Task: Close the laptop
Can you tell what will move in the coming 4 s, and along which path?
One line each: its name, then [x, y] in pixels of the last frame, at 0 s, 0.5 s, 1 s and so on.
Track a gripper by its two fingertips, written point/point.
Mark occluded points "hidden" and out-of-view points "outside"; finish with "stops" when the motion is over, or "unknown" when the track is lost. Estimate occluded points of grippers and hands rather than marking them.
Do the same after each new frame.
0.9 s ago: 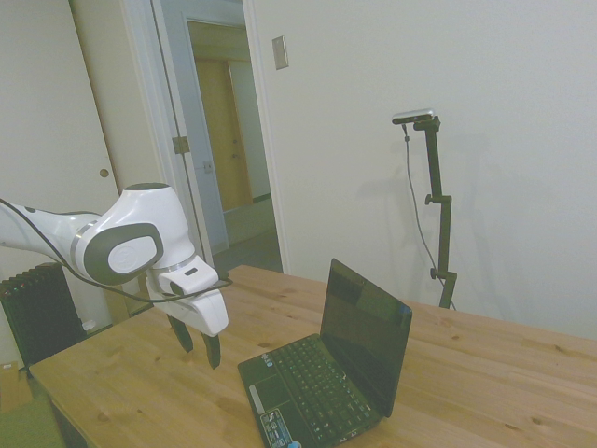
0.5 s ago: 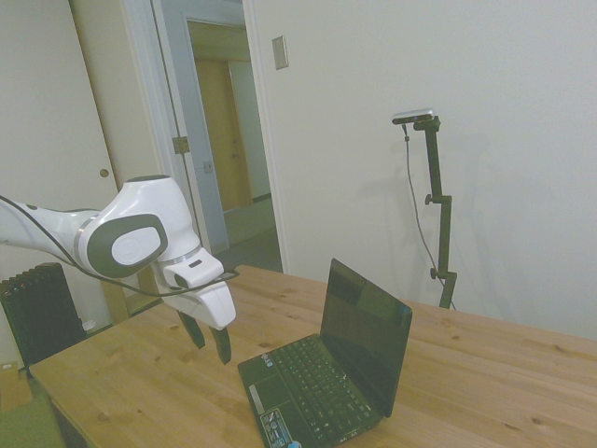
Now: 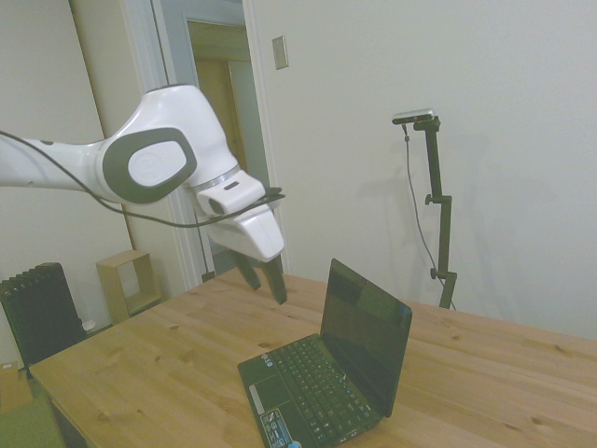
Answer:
black laptop: [332, 367] [332, 367] [332, 367] [332, 367] [332, 367] [332, 367] [332, 367] [330, 367] [318, 372]
gripper: [281, 299]/[258, 287] [381, 268]/[352, 257] [433, 274]/[401, 258] [411, 296]/[384, 277] [388, 310]/[364, 288] [388, 309]/[370, 292] [385, 306]/[376, 296] [370, 295]/[370, 295] [314, 297]/[314, 297]

